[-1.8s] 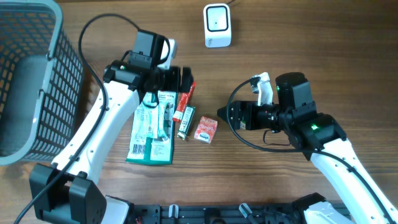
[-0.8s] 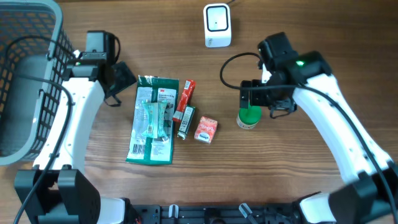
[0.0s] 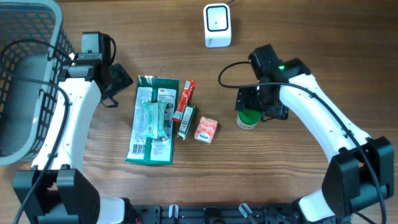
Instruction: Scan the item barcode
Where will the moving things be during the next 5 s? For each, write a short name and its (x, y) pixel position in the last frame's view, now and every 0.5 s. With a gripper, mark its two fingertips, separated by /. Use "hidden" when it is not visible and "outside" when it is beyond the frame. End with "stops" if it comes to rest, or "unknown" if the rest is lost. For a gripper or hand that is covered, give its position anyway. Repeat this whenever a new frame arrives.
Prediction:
small jar with green lid: (249, 116) (249, 116) (248, 117) (248, 118) (246, 114) (240, 106) (240, 106) (240, 106) (240, 106) (240, 106) (238, 88)
robot's right gripper: (240, 108)/(271, 114) (239, 113)/(265, 117) (239, 111)/(261, 113) (237, 116)/(262, 116) (235, 118)/(256, 118) (230, 107)/(254, 103) (228, 87)/(258, 80) (229, 98)/(255, 93) (228, 106)/(251, 102) (230, 109)/(249, 106) (228, 98)/(249, 94)

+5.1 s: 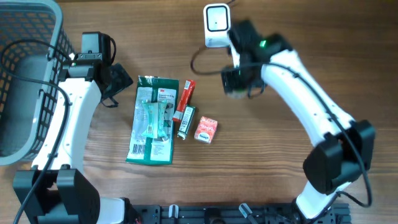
small jar with green lid: (238, 85) (233, 16) hidden hidden hidden hidden hidden hidden (323, 70) (327, 87) (327, 93)
robot's right gripper: (226, 85)/(247, 81) (214, 23)/(238, 16) outside outside outside (208, 5)/(227, 0) (207, 1)/outside outside (307, 59)/(330, 64) (318, 87)/(337, 95) (315, 84)/(343, 95)

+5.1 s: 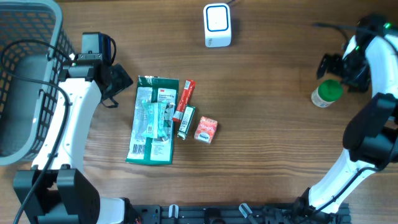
red tissue pack: (206, 129) (206, 129) (206, 129) (206, 129) (206, 129) (206, 129) (204, 130) (211, 119) (211, 119) (213, 115) (217, 108)
robot's right gripper: (320, 74)/(349, 86) (274, 55)/(286, 58) (224, 86)/(239, 87) (208, 127)/(220, 128) (208, 135)/(219, 137) (209, 131)/(217, 133) (208, 130)/(213, 132) (215, 114)/(224, 116) (215, 117)/(222, 119) (211, 116)/(218, 118) (212, 118)/(218, 119)

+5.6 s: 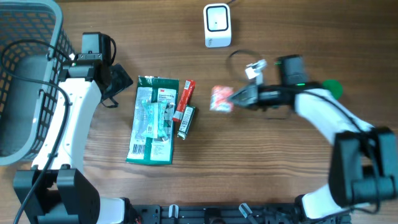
red tissue pack: (222, 100) (246, 87) (251, 82) (245, 76) hidden hidden hidden hidden hidden hidden hidden
robot's right gripper: (231, 99)/(231, 99) (257, 86)/(257, 86) (259, 84)/(259, 84) (242, 87)/(242, 87) (268, 1)/(269, 1) outside (231, 1)/(231, 1) (220, 8)/(221, 8) (221, 8)/(221, 7) (221, 8)/(221, 8) (236, 9)/(236, 8)

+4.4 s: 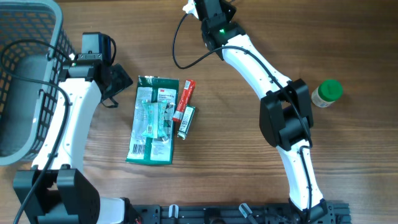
red tissue pack: hidden hidden (268, 40) (274, 88) stops
robot's right gripper: (221, 8)/(221, 8) (231, 10)/(231, 10) (278, 43)/(278, 43) (277, 86)/(281, 86) (272, 75)/(285, 74) (243, 87)/(255, 85) (264, 91)/(278, 89) (266, 78)/(271, 77) (260, 88)/(260, 88) (282, 87)/(283, 87) (255, 82)/(255, 82)

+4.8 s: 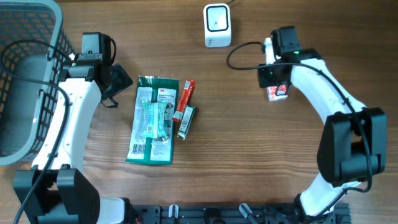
red tissue pack: (277, 90) (277, 90) (291, 90) stops
slim green and white pack: (186, 122) (186, 122) (186, 122) (186, 122) (186, 122) (206, 117) (216, 107) (216, 106) (216, 106) (216, 106) (215, 102)
robot's right gripper: (265, 78)/(265, 78) (263, 88)/(264, 88) (261, 84)/(265, 84) (180, 104)/(204, 102) (176, 120)/(198, 121) (203, 118)/(223, 118) (211, 106)/(228, 96) (217, 111)/(228, 101) (217, 109)/(226, 100) (219, 111)/(225, 104) (218, 107)/(220, 104)

